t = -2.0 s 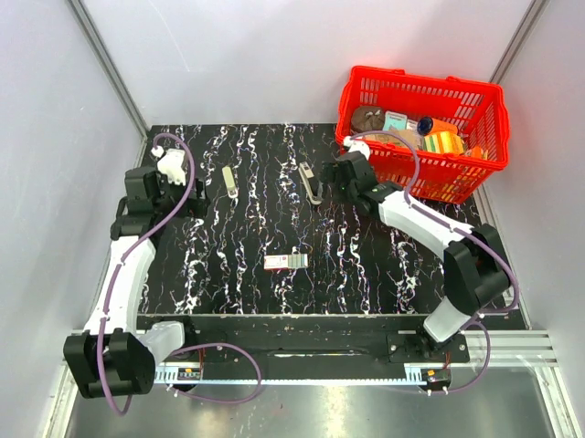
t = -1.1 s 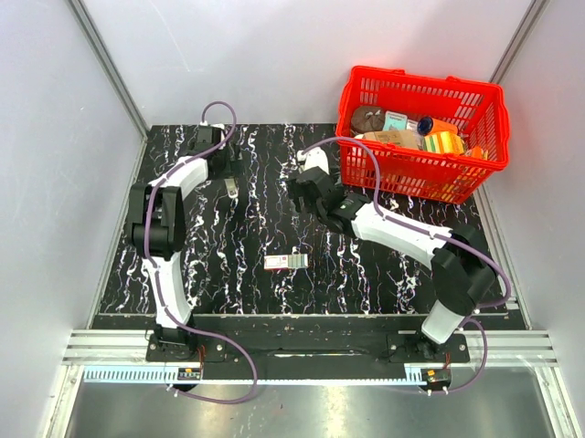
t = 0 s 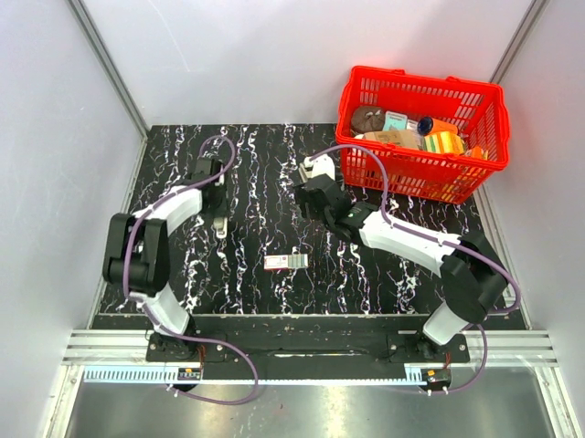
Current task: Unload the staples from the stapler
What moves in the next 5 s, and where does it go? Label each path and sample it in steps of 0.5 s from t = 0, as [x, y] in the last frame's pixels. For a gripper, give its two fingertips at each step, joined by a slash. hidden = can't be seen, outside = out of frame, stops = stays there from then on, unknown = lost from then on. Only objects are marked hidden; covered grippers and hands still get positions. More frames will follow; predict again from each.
small cream stapler: [220, 222] [221, 234] [221, 234] [221, 234] [222, 234] [224, 235] [227, 233] [234, 224] [233, 221] stops
left gripper: [214, 217]/[227, 217] [215, 230]/[228, 230] [204, 215]/[203, 201] [189, 212]/[179, 189] [176, 223]/[164, 201] [179, 224]/[168, 203] [195, 228]/[188, 208] [213, 240]/[213, 219] [218, 248]/[220, 228] [219, 243]/[222, 226] [215, 239]/[220, 226]
right gripper: [296, 197]/[306, 217] [289, 203]/[299, 224] [257, 200]/[266, 219] [225, 208]/[239, 222] [208, 230]/[230, 231] [216, 232]/[231, 230] [222, 229]/[234, 229] [237, 214]/[244, 225] [237, 210]/[245, 223] [235, 210]/[242, 222] [234, 213]/[240, 223]

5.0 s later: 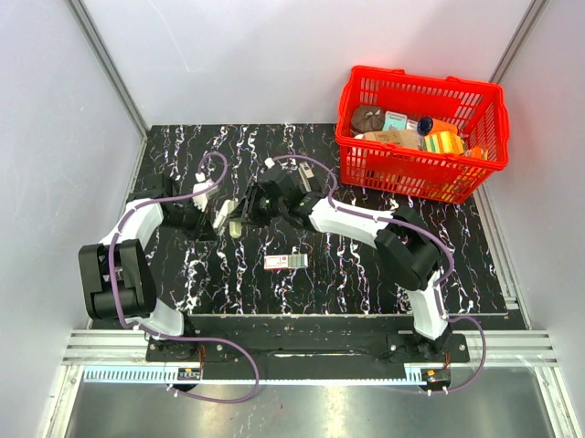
small cream stapler: [229, 219] [237, 226] [244, 231] [247, 238] [247, 236] [239, 224] [243, 233] [246, 238] stops
left gripper: [215, 239]/[219, 226] [222, 238]/[226, 227] [230, 234]/[232, 225] [239, 238]/[239, 228] [239, 236]/[239, 226] [230, 243]/[235, 228] [210, 229]/[215, 216] [203, 225]/[211, 215] [210, 228]/[217, 218] [232, 237]/[245, 229] [254, 236]/[266, 227]
right gripper: [233, 213]/[239, 223] [243, 220]/[247, 231] [248, 224]/[253, 235] [249, 230]/[258, 240] [249, 229]/[258, 238] [240, 214]/[250, 224] [244, 205]/[258, 211] [258, 199]/[274, 201] [289, 190]/[308, 187] [295, 181]/[313, 180] [300, 187]/[316, 182]

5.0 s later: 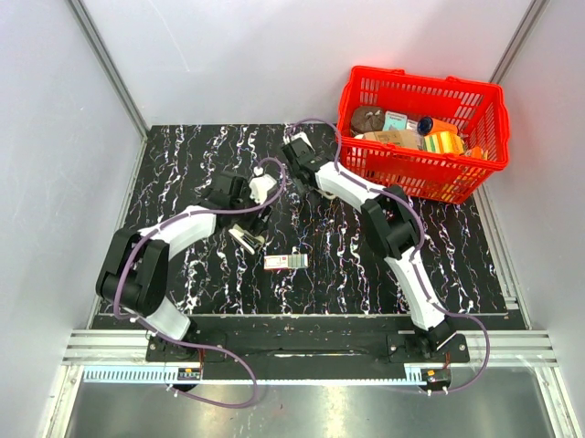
small cream stapler: [246, 238] [243, 243] [232, 251] [224, 256] stops
black and grey stapler: [316, 184] [310, 186] [300, 197] [287, 208] [284, 213] [277, 210] [267, 201] [267, 197] [269, 195] [268, 196] [270, 200]
left gripper: [254, 236]/[266, 227] [246, 245]/[257, 240] [233, 254]/[245, 250] [230, 256]/[243, 250] [242, 244]/[253, 232] [253, 237]/[263, 222] [258, 232]/[265, 220] [256, 227]/[263, 218] [255, 225]/[261, 217] [253, 225]/[259, 216] [251, 221]/[257, 212]
right gripper: [300, 187]/[316, 182] [303, 189]/[316, 185] [293, 198]/[307, 197] [281, 210]/[294, 209] [277, 214]/[291, 213] [273, 213]/[285, 216] [267, 207]/[275, 216] [267, 207]/[273, 216] [267, 208]/[273, 218] [268, 210]/[274, 220] [271, 213]/[279, 223]

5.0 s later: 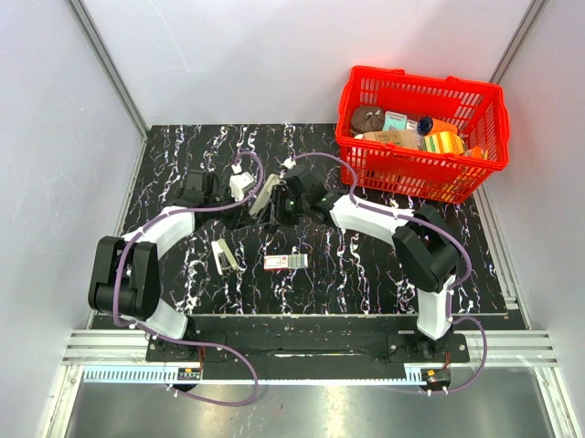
black and grey stapler: [270, 200] [279, 202] [289, 210] [297, 217] [300, 217] [298, 196] [292, 176] [299, 179] [305, 186] stops
left gripper: [250, 222]/[257, 213] [262, 206]/[266, 196] [273, 206]/[274, 196] [281, 207]/[280, 197] [282, 209]/[280, 198] [286, 196]/[282, 185] [280, 192]/[279, 180] [273, 212]/[279, 200] [241, 223]/[249, 214] [231, 234]/[239, 226] [230, 247]/[239, 238]
right gripper: [271, 213]/[278, 223] [281, 214]/[290, 223] [294, 222]/[303, 229] [302, 228]/[313, 235] [306, 228]/[316, 235] [302, 211]/[313, 217] [291, 188]/[304, 191] [295, 182]/[308, 181] [300, 187]/[313, 186] [298, 191]/[312, 192] [297, 203]/[310, 211]

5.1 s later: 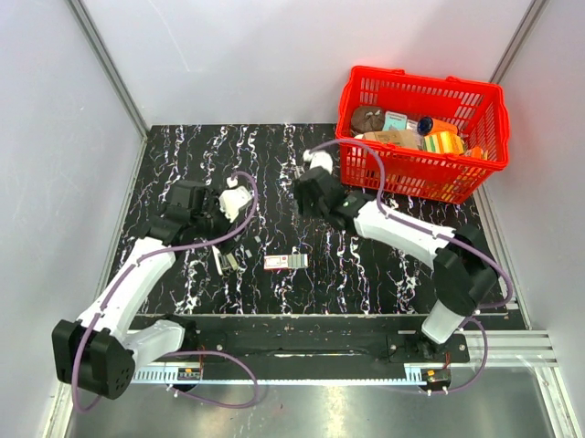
left gripper: [229, 251]/[239, 242] [255, 248]/[263, 241] [254, 238]/[264, 235] [253, 240]/[263, 238] stops
right gripper: [297, 206]/[310, 216] [316, 233]/[324, 244] [322, 225]/[329, 238] [329, 221]/[335, 235] [332, 220]/[339, 234] stops

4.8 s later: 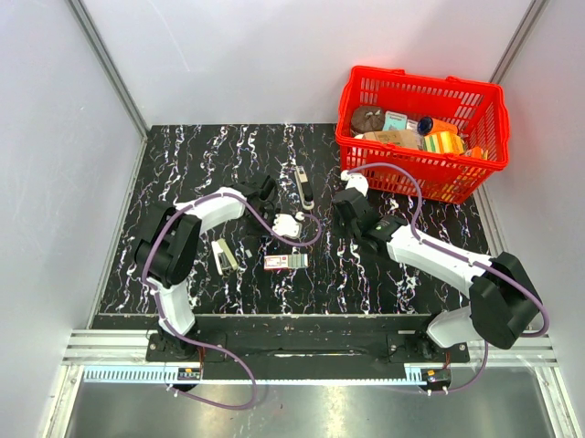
small strip of staples: hidden hidden hidden hidden [289, 155] [290, 169] [290, 171] [291, 172] [291, 176] [295, 184] hidden
left gripper: [256, 239]/[260, 239] [256, 239]/[260, 239] [258, 227]/[262, 227] [271, 188]/[273, 186] [288, 156]/[288, 153] [288, 171]/[288, 166] [288, 172]/[288, 168] [289, 172]/[289, 168] [287, 174]/[287, 169] [280, 168]/[280, 163] [258, 194]/[264, 187]
right gripper: [334, 221]/[340, 235] [334, 221]/[340, 235] [334, 217]/[342, 231] [328, 200]/[336, 214] [312, 182]/[321, 195] [297, 171]/[300, 179] [289, 173]/[291, 179] [291, 173]/[292, 177] [291, 175]/[292, 179] [295, 183]/[296, 186] [294, 217]/[297, 220]

